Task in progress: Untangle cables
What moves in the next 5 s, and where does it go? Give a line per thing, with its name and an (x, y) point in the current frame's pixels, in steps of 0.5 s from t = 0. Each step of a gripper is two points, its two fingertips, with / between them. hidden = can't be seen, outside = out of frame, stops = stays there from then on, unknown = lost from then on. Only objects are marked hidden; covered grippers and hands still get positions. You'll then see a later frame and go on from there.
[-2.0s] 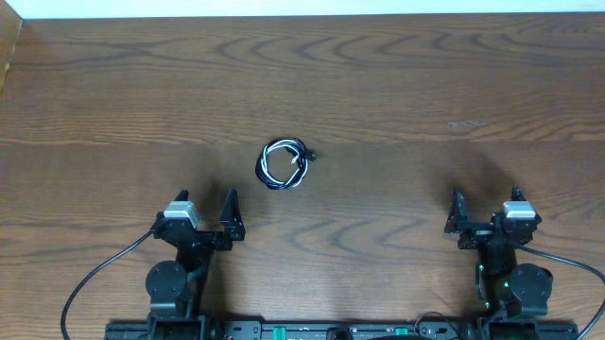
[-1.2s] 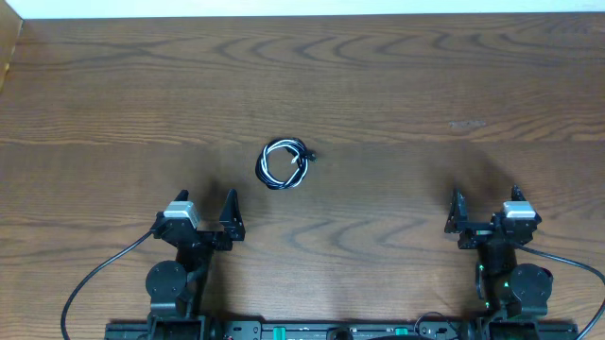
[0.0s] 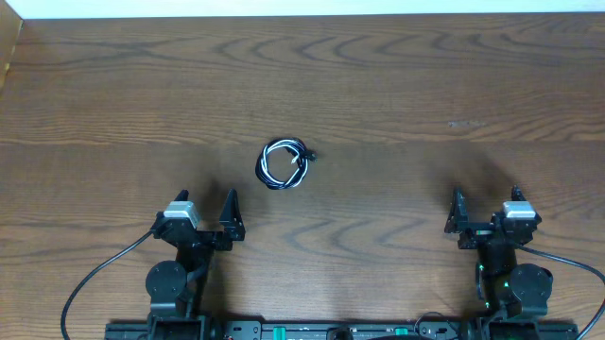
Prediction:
robot's right gripper: (457, 188)/(511, 187) (457, 188)/(511, 187) (457, 188)/(511, 187) (441, 192)/(493, 186) stops

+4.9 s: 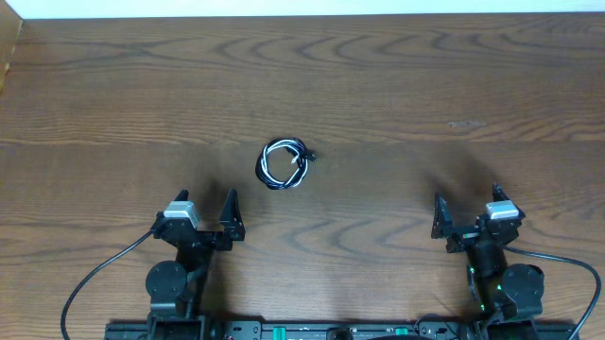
robot's right gripper: (438, 193)/(490, 186) (438, 193)/(490, 186) (438, 193)/(490, 186) (438, 193)/(490, 186) (438, 193)/(490, 186) (438, 193)/(490, 186) (438, 193)/(490, 186) (442, 186)/(498, 174) (431, 196)/(482, 185) stops

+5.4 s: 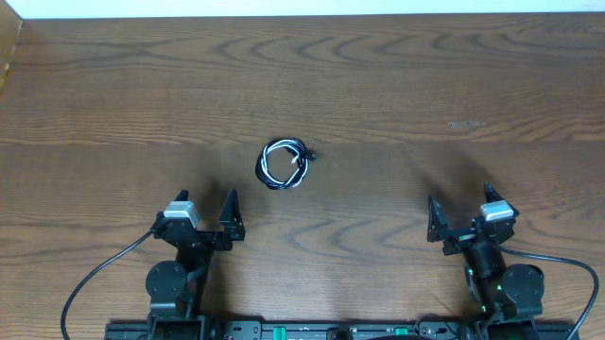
robot's left gripper: (189, 191)/(234, 192) (189, 191)/(234, 192) (189, 191)/(234, 192) (189, 191)/(234, 192) (189, 191)/(234, 192) (189, 191)/(234, 192) (191, 187)/(237, 190) (205, 185)/(250, 196) (215, 174)/(259, 176) (255, 168)/(257, 167) (241, 170)/(255, 163)
robot's right gripper: (431, 196)/(482, 185) (431, 196)/(482, 185) (431, 196)/(482, 185) (431, 196)/(482, 185) (431, 196)/(482, 185) (431, 196)/(482, 185) (433, 191)/(485, 178) (418, 212)/(466, 184) (415, 173)/(462, 154) (401, 143)/(402, 143) (345, 143)/(354, 140)

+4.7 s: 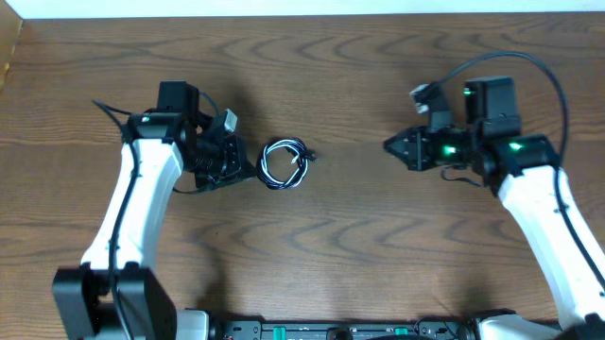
robot's left gripper: (254, 172)/(255, 171) (241, 160)/(254, 153) (244, 162)/(257, 156) (244, 153)/(257, 147) (245, 141)/(259, 136) (243, 137)/(257, 133) (249, 139)/(263, 135) (259, 143)/(261, 142) (234, 165)/(252, 159) (250, 172)/(261, 167) (254, 145)/(266, 140)
robot's right gripper: (381, 144)/(385, 143) (330, 143)/(343, 140) (315, 144)/(334, 141) (305, 128)/(325, 124) (330, 99)/(353, 98) (316, 98)/(339, 97) (295, 116)/(315, 111) (290, 126)/(290, 126) (304, 128)/(321, 121) (292, 160)/(313, 154) (296, 149)/(296, 149)

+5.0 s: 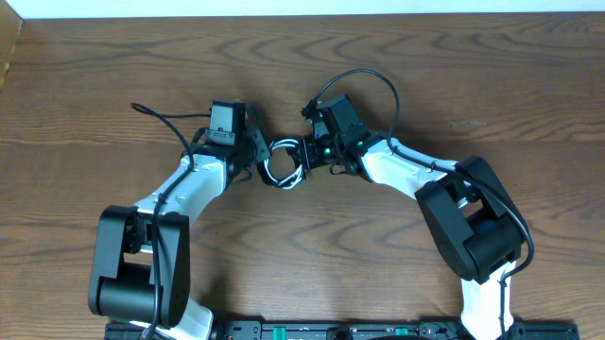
black cable: (282, 163) (278, 148) (277, 144) (279, 143) (286, 144) stops
white cable: (284, 163) (278, 147) (276, 144) (277, 143) (285, 144) stops
robot's left gripper: (254, 145)/(266, 140) (242, 144)/(265, 136) (252, 139)/(255, 138) (254, 140)/(256, 140) (267, 140)/(268, 140) stops
robot's right gripper: (296, 149)/(296, 149) (288, 133)/(288, 133) (282, 132)/(282, 132) (294, 115)/(306, 111) (307, 136)/(312, 136) (298, 152)/(298, 152) (314, 140)/(315, 139) (298, 140)/(312, 137) (296, 145)/(307, 141) (299, 144)/(306, 142) (304, 147)/(304, 147)

